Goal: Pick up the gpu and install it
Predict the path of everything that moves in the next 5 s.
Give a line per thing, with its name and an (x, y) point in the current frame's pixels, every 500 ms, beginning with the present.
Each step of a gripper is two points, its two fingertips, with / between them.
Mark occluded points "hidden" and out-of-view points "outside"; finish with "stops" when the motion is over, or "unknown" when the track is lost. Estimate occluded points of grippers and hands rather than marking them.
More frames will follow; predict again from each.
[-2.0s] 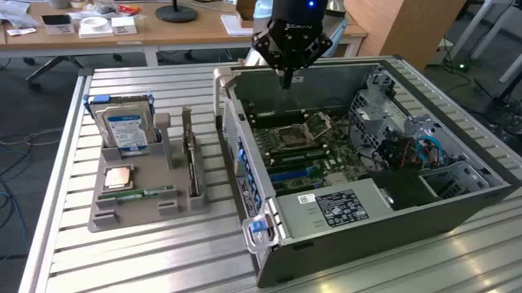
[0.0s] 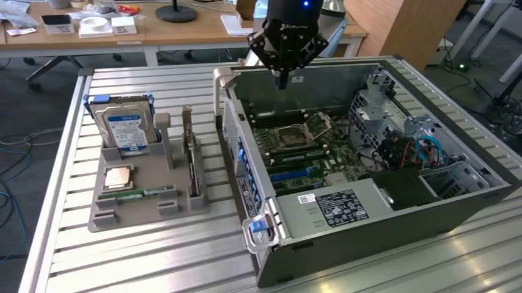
gripper: (280, 85)/(280, 85) (278, 85)/(277, 85) (275, 85)/(275, 86) (272, 86)/(271, 86) (268, 86)/(267, 86) (263, 87)/(263, 87) (259, 87)/(259, 87) (255, 87)/(255, 87) (251, 88)/(251, 88) (247, 88)/(246, 88) (243, 88)/(243, 88)

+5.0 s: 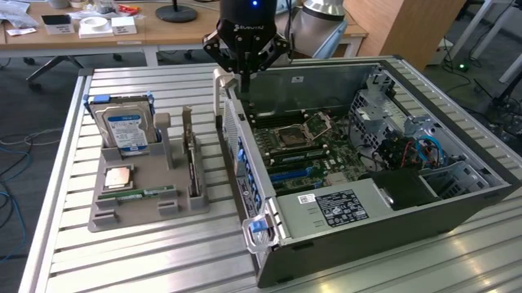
gripper: (243, 88)/(243, 88) (241, 89)/(240, 89) (237, 89)/(237, 89) (233, 89)/(233, 89) (230, 90)/(230, 90) (228, 90)/(228, 90) (226, 90)/(226, 90) (225, 90)/(224, 90) (224, 90)/(224, 90) (224, 90)/(224, 90) (220, 91)/(219, 91)

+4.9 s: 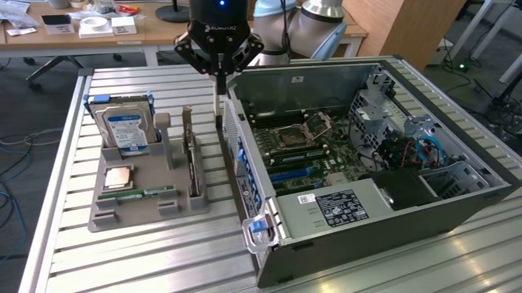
gripper: (221, 91)/(220, 91) (218, 91)/(218, 91) (217, 91)/(217, 91) (215, 91)/(215, 91) (213, 91)/(213, 91) (212, 91)/(212, 91) (211, 92)/(211, 92) (209, 92)/(209, 92) (208, 92)/(207, 92) (206, 92)/(205, 92) (203, 92)/(203, 92)

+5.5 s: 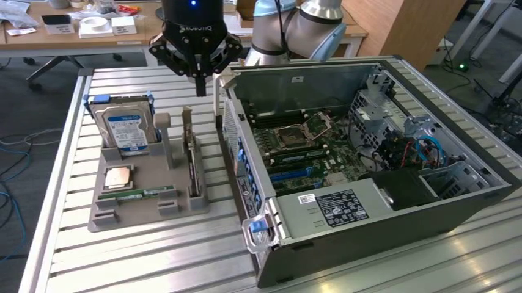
gripper: (201, 93)/(201, 93) (201, 93)/(201, 93) (197, 93)/(197, 93) (191, 94)/(190, 94) (187, 94)/(186, 94) (186, 94)/(186, 94) (183, 95)/(183, 95) (183, 95)/(182, 95) (183, 97)/(183, 97) (183, 100)/(183, 100) (180, 100)/(179, 100)

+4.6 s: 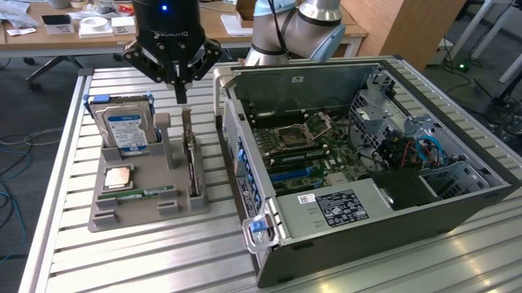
gripper: (182, 100)/(182, 100) (179, 101)/(179, 101) (179, 103)/(178, 103) (178, 105)/(178, 105) (174, 106)/(173, 106) (173, 106)/(173, 106) (173, 106)/(173, 106) (173, 106)/(173, 106) (173, 106)/(173, 106) (176, 106)/(170, 107) (182, 106)/(164, 107)

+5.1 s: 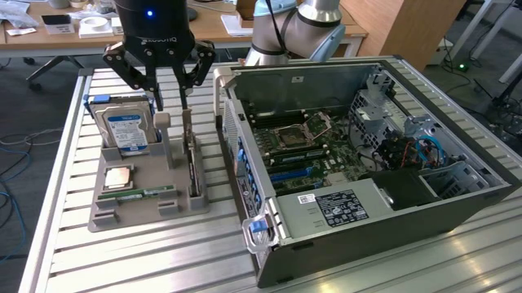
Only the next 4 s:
gripper: (182, 106)/(164, 107) (184, 106)/(162, 107) (184, 110)/(163, 112) (185, 114)/(164, 116) (185, 118)/(165, 120) (186, 122)/(166, 124) (186, 125)/(166, 126) stops

